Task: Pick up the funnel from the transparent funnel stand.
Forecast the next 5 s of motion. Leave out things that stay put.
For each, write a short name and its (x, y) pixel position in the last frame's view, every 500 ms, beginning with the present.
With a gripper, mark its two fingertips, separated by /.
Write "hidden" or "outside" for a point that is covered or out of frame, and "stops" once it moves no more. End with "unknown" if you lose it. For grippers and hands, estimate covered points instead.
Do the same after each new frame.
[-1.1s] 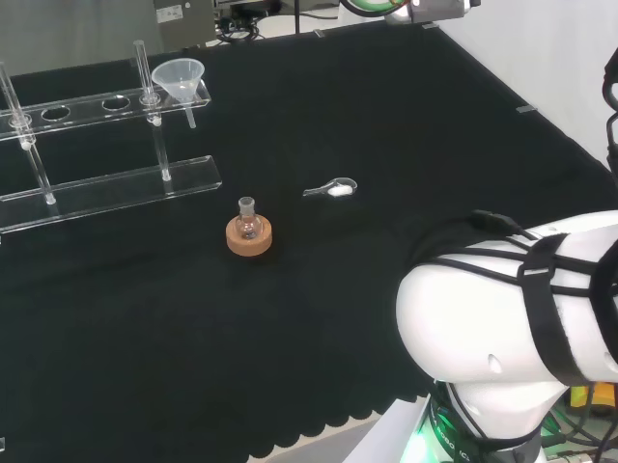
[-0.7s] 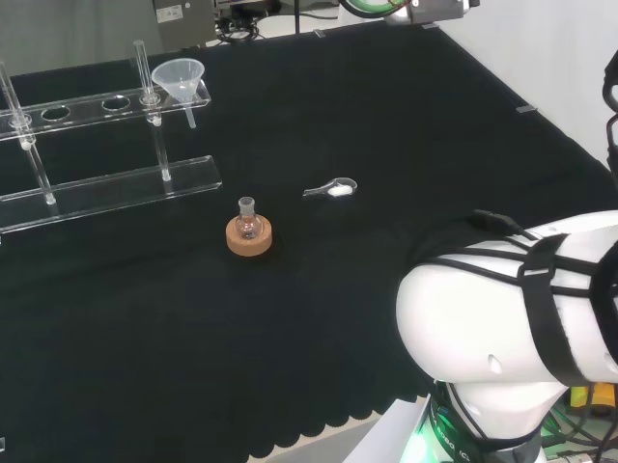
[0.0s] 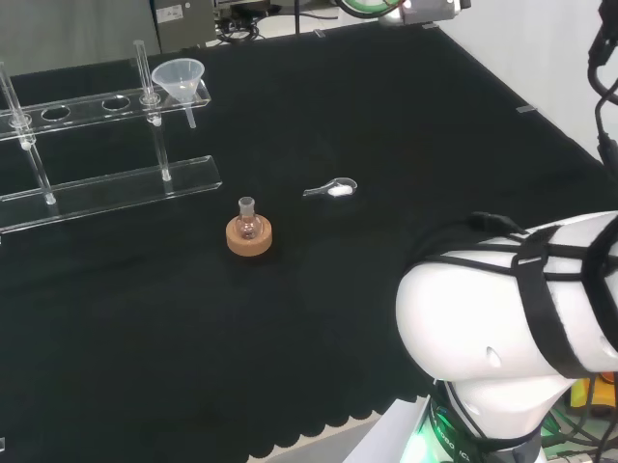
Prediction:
robot gripper: outside outside outside outside outside (179, 51)/(188, 33) (175, 60)/(185, 40) (169, 74)/(178, 52) (162, 89)/(172, 64) (163, 93)/(172, 66) (166, 99)/(175, 70)

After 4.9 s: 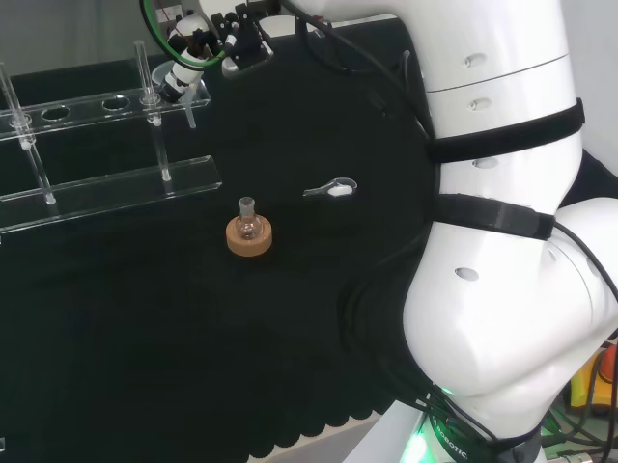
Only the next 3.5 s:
translucent plastic funnel: (180, 84) (180, 84) (180, 84) (179, 82) (178, 72) (181, 55) (188, 41) (200, 33)
robot gripper: (166, 98)/(175, 69) (165, 102)/(174, 71) (170, 103)/(176, 74) (174, 103)/(177, 74) (174, 97)/(177, 66) (177, 83)/(181, 51) (184, 68)/(188, 37) (195, 59)/(199, 29)

